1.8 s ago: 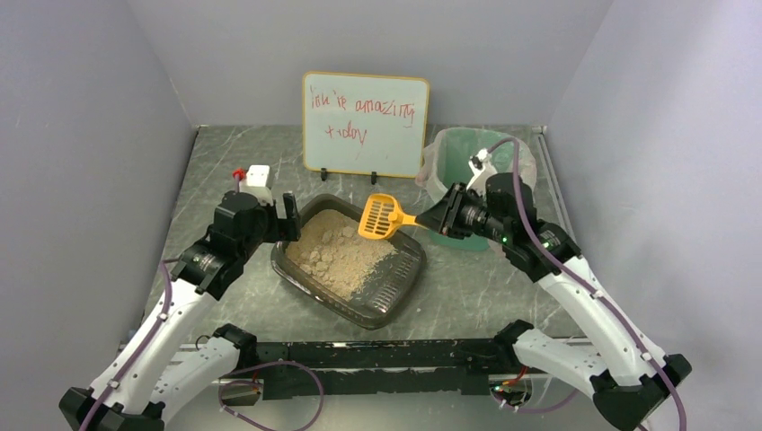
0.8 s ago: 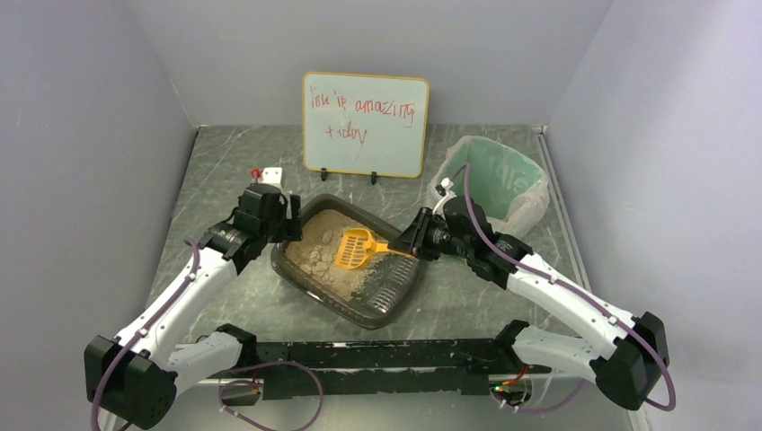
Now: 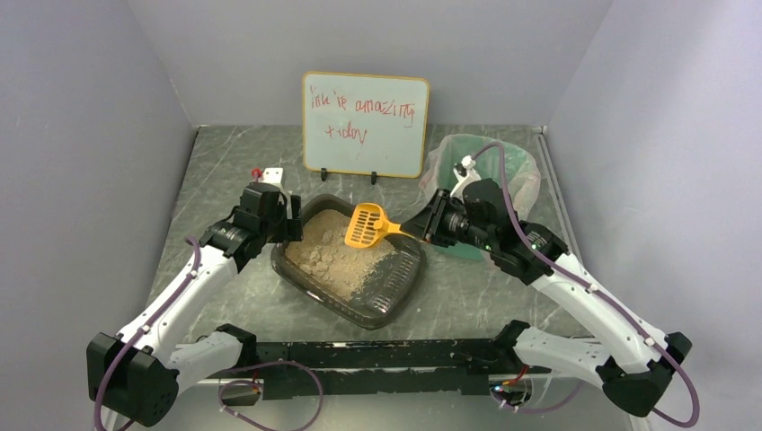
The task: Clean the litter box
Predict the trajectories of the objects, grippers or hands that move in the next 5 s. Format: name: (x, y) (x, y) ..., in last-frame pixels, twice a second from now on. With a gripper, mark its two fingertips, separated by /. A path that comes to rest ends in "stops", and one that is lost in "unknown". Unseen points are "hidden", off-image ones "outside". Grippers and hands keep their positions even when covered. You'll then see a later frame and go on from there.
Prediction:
orange slotted litter scoop: (379, 226) (382, 271) (362, 270) (344, 267) (331, 262) (337, 267) (343, 268) (354, 259) (364, 254) (370, 247) (370, 240)
beige litter clumps: (318, 258) (318, 258) (318, 258) (313, 257) (306, 254) (312, 258) (320, 258) (334, 250) (346, 244) (351, 234) (348, 225)
robot's left gripper: (268, 227)/(299, 227) (268, 227)/(299, 227) (272, 232)/(299, 232) (282, 236)/(294, 236) (283, 236)/(292, 236) (281, 236)/(296, 237) (273, 231)/(303, 232) (271, 229)/(303, 229) (266, 222)/(300, 222) stops
robot's right gripper: (403, 227)/(407, 228) (403, 267)/(408, 268) (381, 266)/(385, 268) (356, 269)/(360, 271) (339, 265)/(342, 267) (349, 271)/(352, 273) (362, 272)/(364, 274) (375, 263)/(377, 265) (393, 266)/(395, 268) (402, 260)/(403, 261) (401, 256)/(401, 257)

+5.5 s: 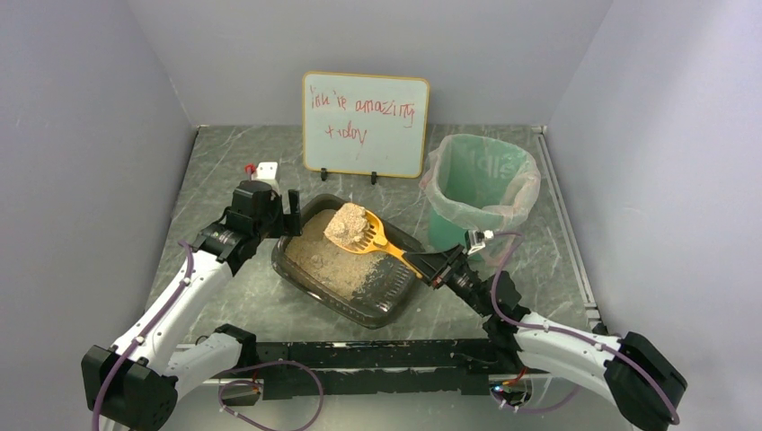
orange slotted litter scoop: (369, 239) (368, 244) (369, 247) (371, 246) (370, 249) (372, 246) (375, 247) (374, 249) (373, 252) (377, 247) (374, 255)
beige litter clumps: (346, 224) (345, 231) (346, 235) (349, 235) (351, 240) (356, 238) (362, 237) (360, 240) (360, 244) (365, 238) (360, 250)

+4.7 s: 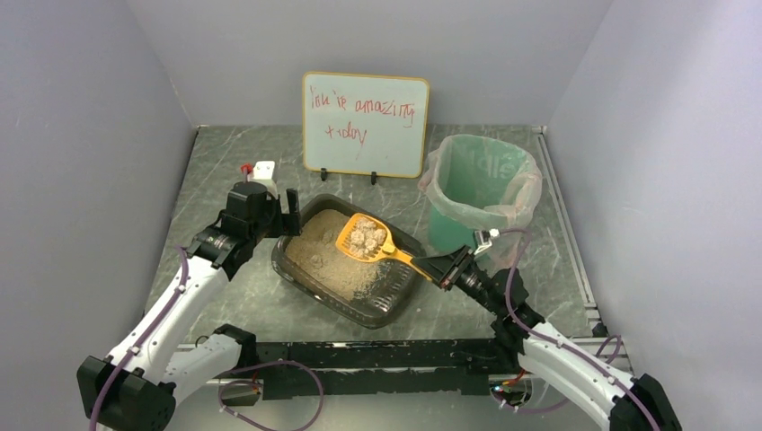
orange slotted litter scoop: (379, 245) (374, 256) (375, 252) (376, 249) (375, 251) (374, 249) (380, 239) (412, 196) (465, 179) (504, 181) (511, 183)
beige litter clumps: (367, 236) (360, 250) (362, 245) (363, 238) (361, 240) (360, 239) (366, 228) (400, 182) (458, 163) (494, 169) (485, 185)
robot's right gripper: (411, 260)/(412, 262) (410, 264)/(410, 265) (407, 267)/(408, 268) (409, 263)/(409, 265) (408, 265)/(408, 267) (406, 266)/(407, 268) (409, 255)/(409, 256) (440, 211)/(441, 212) (499, 199)/(500, 201) (536, 211)/(540, 215) (521, 206)/(528, 209)

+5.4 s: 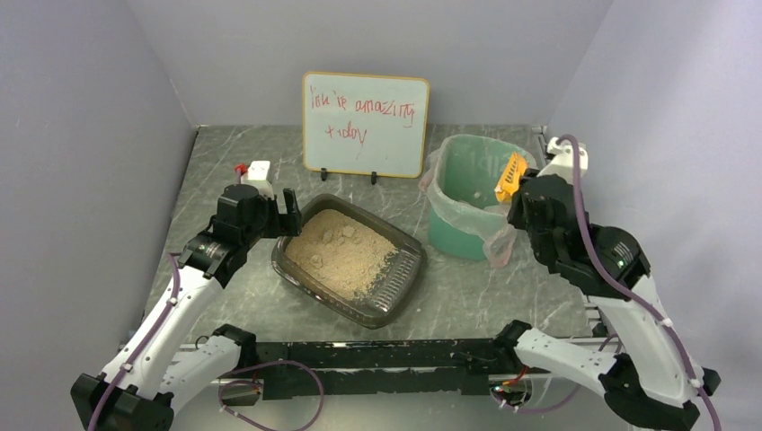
orange slotted litter scoop: (516, 185) (504, 169) (451, 160) (399, 211) (383, 238) (381, 259) (379, 256) (369, 248) (350, 241) (342, 239) (341, 245)
beige litter clumps: (337, 235) (337, 235) (337, 235) (337, 235) (337, 234) (333, 232) (330, 235) (330, 235) (328, 232) (323, 231) (322, 237)
robot's left gripper: (268, 214)/(301, 215) (268, 214)/(302, 215) (268, 214)/(302, 215) (272, 223)/(303, 223) (275, 239)/(296, 238) (279, 243)/(288, 243) (277, 251)/(287, 251) (275, 248)/(296, 247) stops
robot's right gripper: (516, 194)/(524, 196) (518, 172)/(526, 173) (477, 166)/(484, 166) (417, 219)/(422, 218) (413, 240)/(417, 239) (405, 258)/(409, 258) (398, 254)/(402, 255) (388, 249)/(392, 252) (368, 244)/(371, 247) (357, 244)/(359, 246) (361, 254)/(363, 256)

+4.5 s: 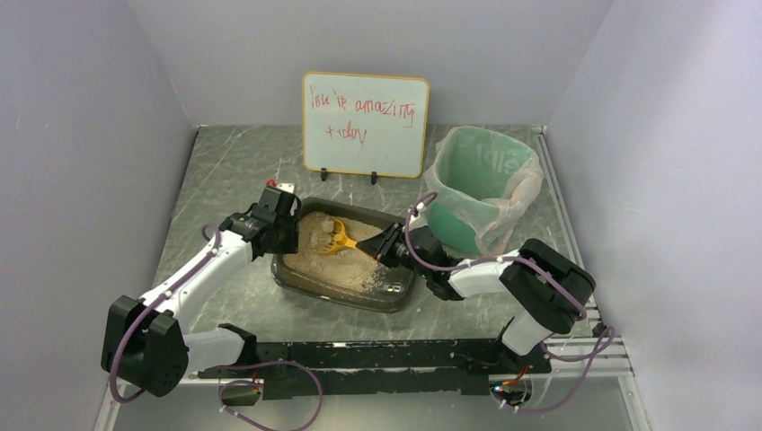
orange slotted litter scoop: (342, 239) (341, 246) (348, 246) (364, 240) (370, 243) stops
beige litter clumps: (323, 231) (322, 238) (328, 236) (343, 227) (350, 232) (349, 228) (347, 232) (348, 236) stops
robot's left gripper: (279, 246)/(294, 247) (278, 244)/(297, 245) (270, 240)/(299, 240) (264, 235)/(297, 235) stops
robot's right gripper: (357, 245)/(360, 247) (361, 255)/(364, 256) (370, 253)/(372, 255) (392, 251)/(394, 253) (404, 259)/(405, 261) stops

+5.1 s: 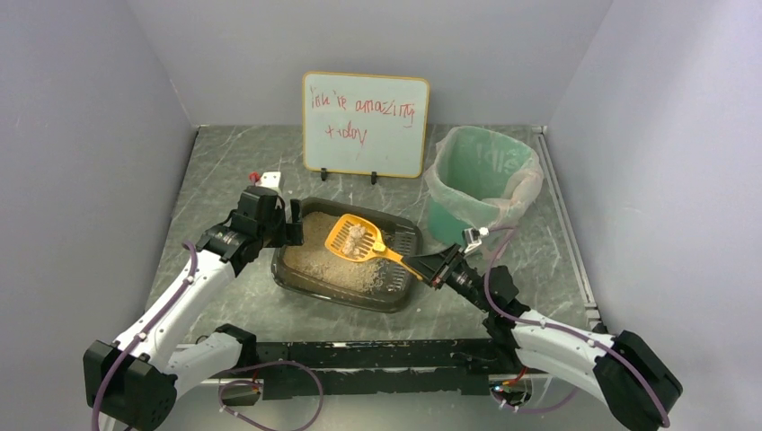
orange slotted litter scoop: (368, 245) (371, 243) (370, 244) (369, 245) (416, 210) (470, 172) (507, 181) (512, 177) (512, 153) (459, 183) (403, 228)
beige litter clumps: (354, 238) (356, 235) (355, 236) (354, 237) (403, 197) (462, 154) (502, 168) (485, 183) hidden hidden hidden
robot's right gripper: (403, 257)/(403, 258) (403, 258)/(403, 259) (402, 260)/(402, 261) (404, 258)/(404, 259) (437, 221)/(437, 222) (500, 202)/(501, 204) (522, 202)/(527, 205) (510, 186)/(518, 187) (513, 164)/(521, 164) (436, 193)/(441, 192) (405, 232)/(410, 231)

